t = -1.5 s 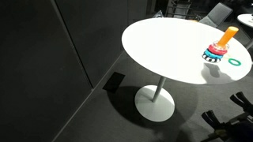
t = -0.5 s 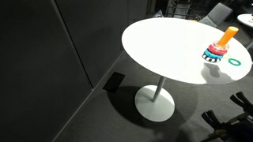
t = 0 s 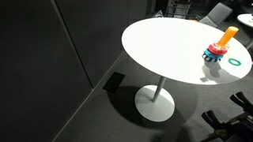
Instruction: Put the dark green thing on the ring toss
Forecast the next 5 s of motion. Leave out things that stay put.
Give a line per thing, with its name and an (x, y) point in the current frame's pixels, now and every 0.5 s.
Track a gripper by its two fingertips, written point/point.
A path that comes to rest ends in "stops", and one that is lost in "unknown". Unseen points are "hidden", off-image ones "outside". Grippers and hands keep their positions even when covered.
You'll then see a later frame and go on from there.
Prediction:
gripper: outside outside outside outside outside/(251, 47) outside/(247, 53) outside/(242, 58) (251, 57)/(236, 60) (249, 58)/(234, 61) (248, 60)/(234, 62) (246, 61)/(232, 63)

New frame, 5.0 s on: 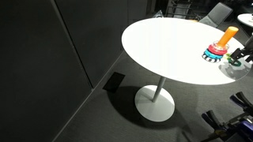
gripper: (246, 61)/(232, 63) (242, 62)/(231, 64) (240, 59)/(234, 60) (242, 53)/(241, 54) (248, 52)/(237, 53) (248, 54)/(232, 55) (244, 58)/(231, 59) (243, 60)/(231, 61) (242, 60)/(231, 60) (241, 60)/(231, 60) (239, 60)/(232, 61)

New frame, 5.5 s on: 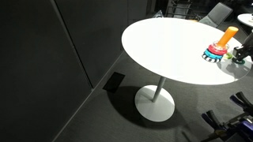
dark green ring: (238, 61) (240, 61) (241, 62) (241, 62) (241, 62) (241, 62) (242, 61) (243, 56) (248, 47) hidden hidden
gripper: (238, 61)/(234, 61) (237, 60)/(235, 60) (237, 59)/(236, 60) (241, 59)/(233, 60) (240, 60)/(233, 60) (240, 61)/(234, 61) (238, 61)/(235, 61) (240, 56)/(237, 57) (244, 49)/(242, 49) (249, 38)/(247, 38) outside/(251, 25)

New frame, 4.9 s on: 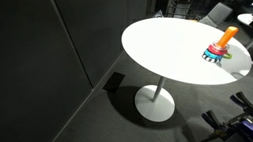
dark green ring: hidden (251, 22) (246, 21) (243, 24) (238, 25) (235, 26) (233, 27) (232, 27) (234, 27) (236, 28) (234, 31)
gripper: outside/(251, 27) (250, 19)/(247, 20) (241, 20)/(238, 20) (238, 22)/(235, 23) (233, 25)/(230, 25) (231, 26)/(228, 26) (230, 27)/(227, 27) (229, 27)/(226, 27) (230, 27)/(227, 28) (231, 28)/(229, 28) (233, 28)/(229, 28)

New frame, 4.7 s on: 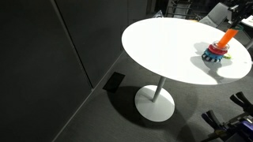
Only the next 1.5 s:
dark green ring: (236, 28) (232, 33) (227, 39) (223, 45)
gripper: (232, 28)/(229, 28) (235, 27)/(226, 29) (241, 27)/(224, 30) (242, 28)/(225, 31)

